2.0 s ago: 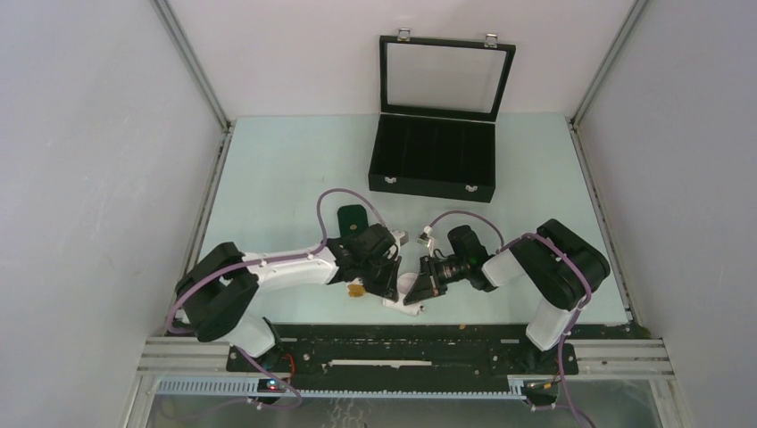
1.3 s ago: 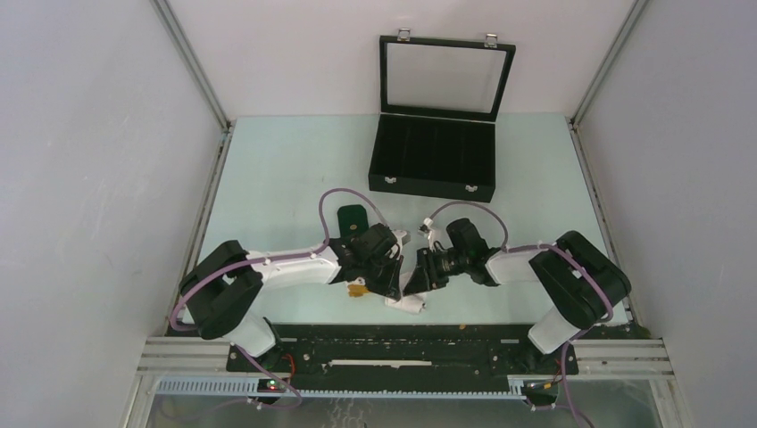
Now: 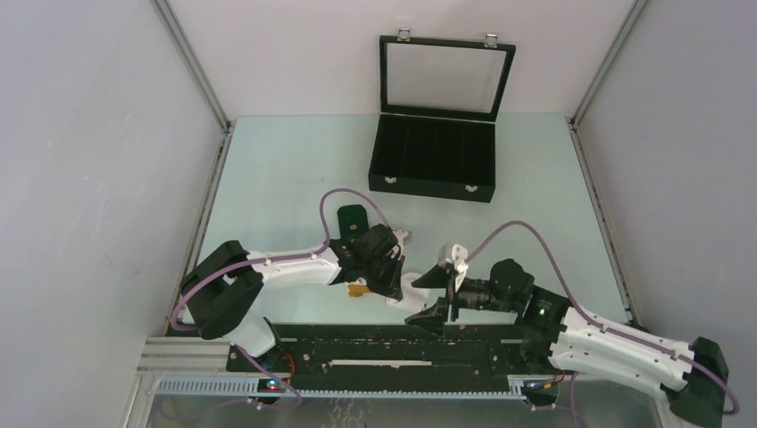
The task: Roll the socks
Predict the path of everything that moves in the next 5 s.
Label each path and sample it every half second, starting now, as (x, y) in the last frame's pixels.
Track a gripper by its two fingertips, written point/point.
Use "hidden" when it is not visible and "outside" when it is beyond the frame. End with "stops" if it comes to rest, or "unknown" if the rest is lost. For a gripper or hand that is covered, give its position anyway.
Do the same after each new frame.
left gripper: (400, 300)/(402, 298) (401, 300)/(403, 298) (402, 300)/(404, 298) (402, 300)/(405, 298) (402, 300)/(405, 298) (402, 300)/(404, 298) (395, 294)/(397, 291) (383, 277)/(386, 274) (399, 275)/(402, 271) (400, 286)/(403, 284) (397, 290)/(399, 287)
right gripper: (412, 284)/(405, 320) (415, 292)/(409, 321) (414, 300)/(410, 318) (412, 302)/(409, 314) (410, 301)/(408, 310) (408, 301)/(407, 307) (406, 301)/(405, 307) stops

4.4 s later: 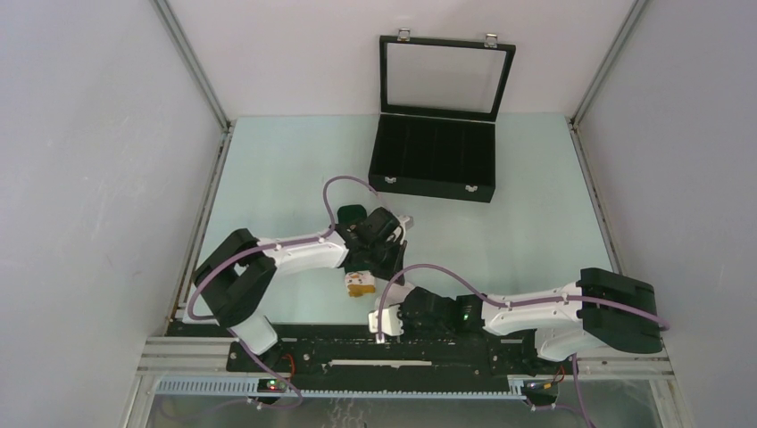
left gripper: (401, 285)/(405, 283) (397, 290)/(399, 287) (396, 290)/(399, 287) (396, 290)/(398, 287) (393, 290)/(396, 288) (388, 291)/(391, 288) (386, 293)/(389, 290) (390, 296)/(393, 293) (393, 298)/(397, 296) stops
right gripper: (401, 301)/(400, 307) (401, 303)/(400, 309) (399, 308)/(400, 312) (398, 309)/(401, 313) (397, 307)/(400, 311) (397, 303)/(400, 306) (397, 300)/(400, 304) (397, 300)/(400, 304) (398, 300)/(400, 303) (399, 296)/(402, 299) (404, 268)/(405, 274)

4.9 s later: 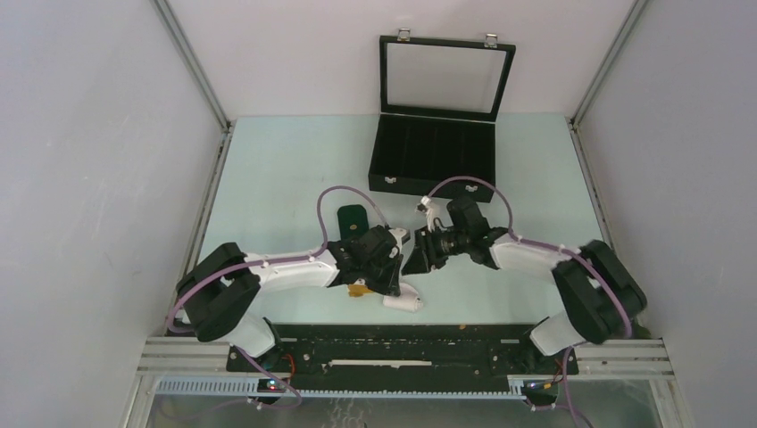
left gripper: (397, 297)/(400, 294) (397, 297)/(400, 294) (399, 297)/(401, 294) (399, 297)/(401, 294) (399, 297)/(401, 294) (400, 297)/(402, 294) (395, 294)/(398, 291) (382, 285)/(385, 282) (374, 283)/(378, 279) (376, 288)/(380, 284) (385, 288)/(389, 284)
right gripper: (401, 271)/(403, 275) (424, 251)/(417, 263) (430, 255)/(419, 279) (424, 290)/(414, 316) (411, 297)/(408, 321) (402, 305)/(402, 319) (398, 306)/(399, 314) (399, 304)/(400, 310) (399, 297)/(401, 302) (399, 289)/(401, 294) (400, 285)/(402, 290)

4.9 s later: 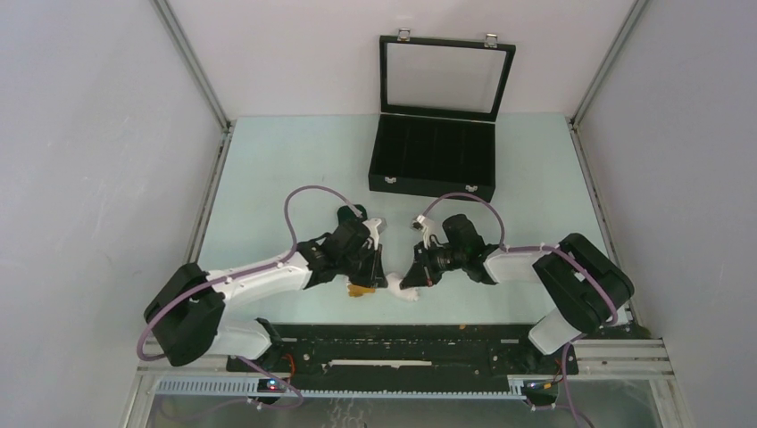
white sock: (401, 287) (401, 288) (401, 288) hidden hidden hidden hidden (401, 275) (403, 269) (409, 208) (429, 167)
left gripper: (384, 288)/(388, 285) (393, 283)/(395, 280) (395, 285)/(397, 282) (396, 283)/(398, 281) (396, 282)/(398, 279) (396, 281)/(399, 278) (394, 279)/(397, 277) (388, 271)/(391, 268) (376, 254)/(379, 250) (342, 246)/(347, 241) (329, 246)/(332, 240)
right gripper: (400, 285)/(402, 290) (400, 285)/(402, 290) (402, 275)/(404, 279) (404, 274)/(403, 288) (405, 274)/(401, 300) (406, 264)/(396, 308) (403, 264)/(393, 299) (400, 268)/(394, 284) (405, 260)/(404, 275) (417, 200)/(409, 216) (435, 160)/(428, 176)

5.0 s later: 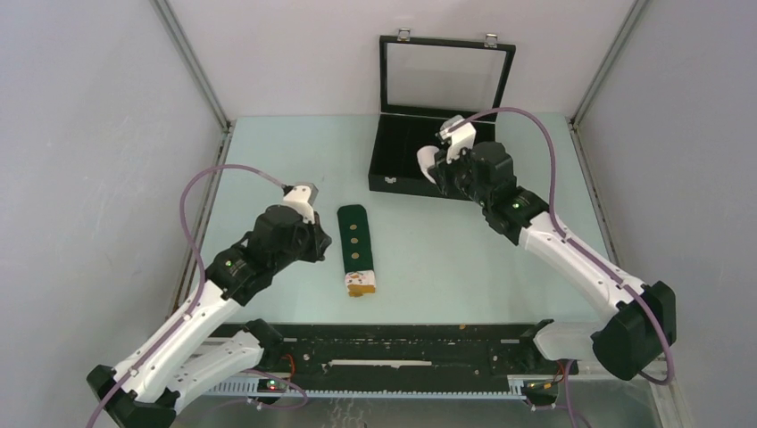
white sock: (431, 164) (449, 150) (466, 165) (475, 164) (475, 171) stops
right gripper: (436, 157)/(429, 173) (448, 141)/(448, 160) (458, 153)/(467, 174) (468, 155)/(476, 173) (468, 162)/(477, 177) (468, 167)/(478, 180) (469, 170)/(478, 182) (469, 172)/(478, 183) (464, 170)/(476, 184) (459, 167)/(475, 184) (458, 154)/(472, 174)

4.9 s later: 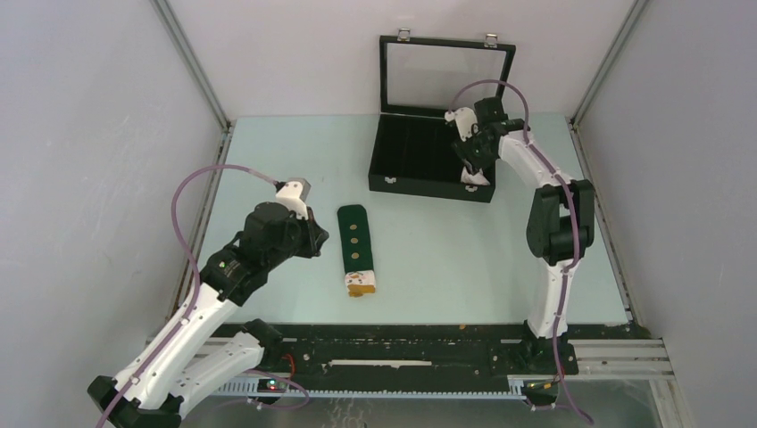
green patterned sock: (357, 251) (357, 251) (357, 251) (357, 251) (357, 251) (357, 251) (357, 251) (357, 251) (357, 251) (367, 259) (378, 271)
left gripper: (325, 239)/(329, 234) (325, 239)/(329, 234) (325, 239)/(329, 234) (326, 239)/(330, 234) (327, 245)/(334, 234) (329, 246)/(337, 233) (332, 240)/(342, 229) (328, 233)/(351, 221) (332, 229)/(360, 216) (361, 231)/(385, 222) (388, 238)/(413, 233)
right gripper: (457, 153)/(472, 174) (466, 161)/(474, 172) (471, 170)/(475, 175) (471, 172)/(474, 176) (468, 176)/(474, 185) (464, 189)/(476, 205) (459, 216)/(482, 240) (456, 237)/(484, 265) (454, 246)/(483, 273) (452, 249)/(481, 276) (450, 256)/(479, 280)

